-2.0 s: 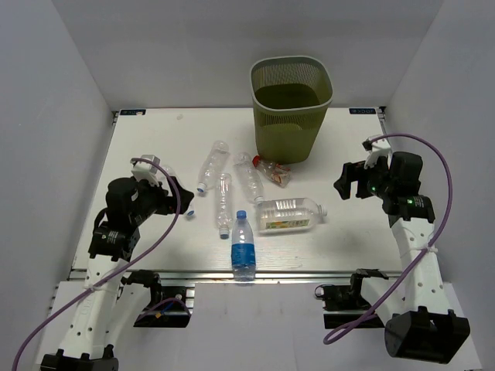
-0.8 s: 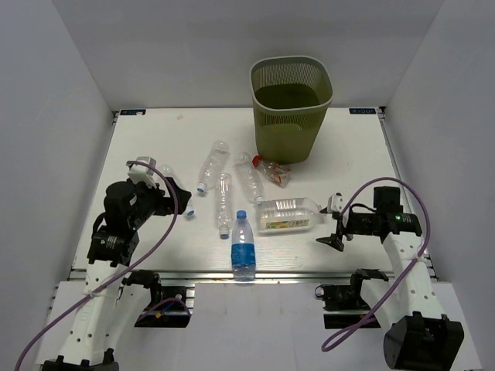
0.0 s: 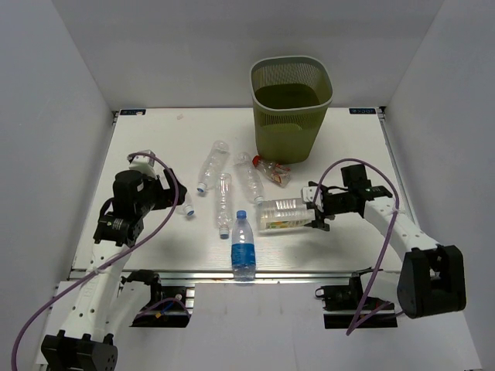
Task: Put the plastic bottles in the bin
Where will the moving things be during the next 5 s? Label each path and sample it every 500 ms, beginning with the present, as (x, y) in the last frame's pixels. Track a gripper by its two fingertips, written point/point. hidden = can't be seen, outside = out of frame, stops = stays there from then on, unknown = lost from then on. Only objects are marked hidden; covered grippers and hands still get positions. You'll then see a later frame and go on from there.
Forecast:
large square clear bottle with yellow label: (289, 214) (282, 208) (280, 206) (276, 203) (288, 212) (289, 184) (287, 120) (279, 68) (284, 61) (288, 64) (286, 73)
robot's left gripper: (161, 192)/(185, 188) (162, 192)/(186, 189) (163, 193)/(187, 191) (163, 193)/(187, 191) (163, 193)/(187, 191) (164, 192)/(188, 190) (164, 193)/(188, 190) (165, 193)/(189, 191) (159, 198)/(183, 192) (154, 205)/(178, 195) (154, 204)/(178, 194)
robot's right gripper: (304, 224)/(302, 199) (295, 215)/(291, 191) (292, 213)/(288, 190) (288, 209)/(284, 187) (305, 225)/(300, 203) (302, 205)/(303, 179) (300, 134)/(315, 104) (283, 82)/(302, 58) (287, 79)/(307, 57) (291, 82)/(312, 62) (289, 91)/(309, 71)

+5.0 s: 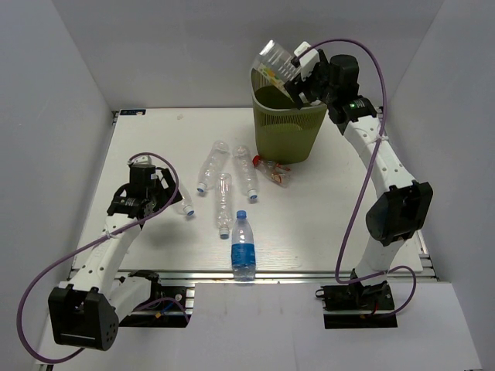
large square clear bottle with yellow label: (285, 73) (287, 74) (289, 73) (290, 75) (282, 114) (281, 120) stops
clear bottle with white cap: (178, 191) (178, 191) (178, 191) (178, 191) (178, 191) (178, 191) (178, 191) (175, 189) (210, 108) (272, 73) (286, 82)
robot's left gripper: (154, 205)/(178, 194) (155, 204)/(179, 194) (156, 203)/(180, 194) (157, 203)/(180, 194) (157, 202)/(180, 193) (159, 202)/(182, 192) (163, 197)/(185, 188) (172, 197)/(183, 192) (210, 114)/(223, 114) (271, 78)/(285, 81) (271, 76)/(295, 77)
robot's right gripper: (289, 91)/(309, 71) (291, 92)/(310, 73) (293, 92)/(313, 73) (301, 88)/(310, 80) (298, 93)/(320, 73) (307, 101)/(321, 88) (301, 192)/(317, 170) (300, 201)/(314, 178) (302, 196)/(307, 189) (300, 198)/(305, 190) (290, 209)/(304, 187)

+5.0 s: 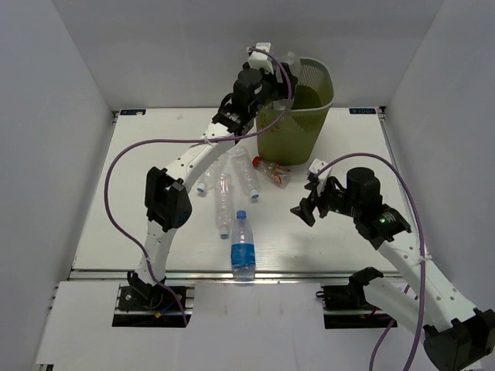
bottle with blue label and cap: (243, 247) (243, 247) (243, 247) (231, 248) (236, 243) (255, 225) (274, 196) (292, 120) (302, 72) (304, 89) (302, 96)
clear bottle with white cap: (224, 205) (224, 205) (224, 205) (221, 205) (216, 202) (215, 202) (216, 205) stops
robot's left gripper: (271, 76)/(294, 77) (201, 121)/(230, 129) (180, 142)/(210, 148) (186, 147)/(214, 153) (185, 146)/(214, 153) (191, 153)/(217, 159) (198, 163)/(221, 171) (207, 177)/(228, 191) (212, 181)/(231, 196) (215, 190)/(232, 205) (225, 197)/(232, 204)
robot's right gripper: (290, 209)/(304, 187) (265, 221)/(271, 208) (244, 240)/(257, 228) (225, 241)/(240, 230) (218, 240)/(234, 228) (241, 228)/(246, 222) (256, 200)/(261, 192) (283, 96)/(294, 89) (290, 46)/(300, 39) (292, 65)/(318, 51) (305, 129)/(309, 125)

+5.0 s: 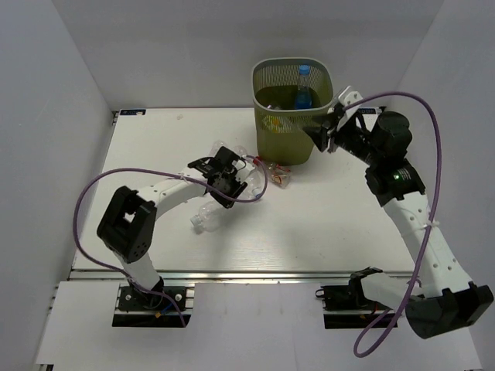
bottle with blue label and cap: (302, 96) (302, 96) (302, 96) (302, 96) (304, 108) (301, 110) (301, 109) (302, 110) (302, 110) hidden (300, 110)
clear bottle with white cap: (217, 207) (249, 122) (283, 89) (279, 52) (282, 101) (284, 121) stops
clear bottle with white cap: (246, 172) (246, 172) (246, 172) (246, 172) (246, 172) (246, 172) (245, 172) (243, 174) (242, 137) (262, 71) (274, 96)
clear bottle with white cap: (213, 166) (213, 166) (213, 166) (213, 166) (213, 166) (213, 166) (213, 166) hidden (195, 196) (218, 191) (223, 179)
robot's left gripper: (225, 198)/(232, 205) (249, 114)/(259, 123) (281, 81)/(291, 86) (275, 46)/(285, 49) (264, 75)/(288, 78) (168, 118)/(200, 119) (168, 156)/(198, 159) (172, 165)/(200, 166) (166, 175)/(192, 176) (184, 188)/(207, 195) (189, 186)/(213, 192)
robot's right gripper: (303, 126)/(312, 117) (299, 186)/(304, 181) (296, 193)/(300, 187) (295, 194)/(299, 188) (288, 204)/(300, 185) (252, 199)/(264, 181) (231, 178)/(247, 165) (238, 184)/(249, 174) (242, 150)/(255, 136) (270, 89)/(289, 79) (281, 93)/(304, 80)

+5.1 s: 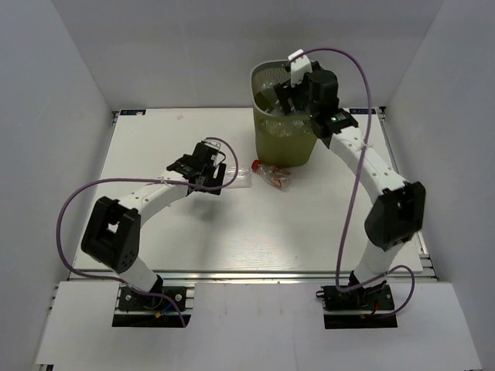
clear bottle with white cap: (224, 178) (221, 178) (219, 180) (223, 164) (239, 110) (255, 62) (277, 73) (293, 108) (295, 113) stops
small bottle with red cap: (271, 174) (272, 184) (272, 184) (272, 184) (272, 184) (272, 184) (272, 184) (272, 184) (272, 184) (270, 184) (265, 182)
robot's left gripper: (190, 182)/(214, 188) (217, 142)/(235, 157) (220, 166)/(231, 182) (219, 178)/(227, 190) (214, 95)/(231, 108) (252, 60)/(266, 71) (267, 67)/(288, 74) (217, 89)/(244, 99) (193, 171)/(217, 185) stops
robot's right gripper: (282, 95)/(306, 81) (299, 145)/(324, 126) (299, 173)/(322, 155) (302, 177)/(323, 160) (311, 175)/(314, 173) (305, 185)/(313, 177) (296, 195)/(314, 176) (285, 208)/(299, 189) (270, 194)/(285, 178) (272, 195)/(287, 180) (266, 211)/(272, 199)

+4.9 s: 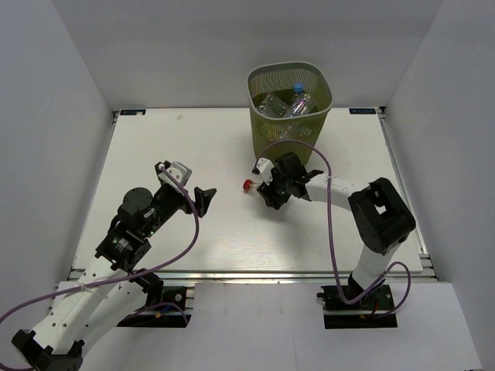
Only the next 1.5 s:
small bottle with red cap: (265, 191) (262, 149) (274, 70) (278, 104)
robot's right gripper: (267, 203)/(275, 192) (265, 162)/(273, 143) (275, 85)/(292, 71) (281, 97)/(304, 80)

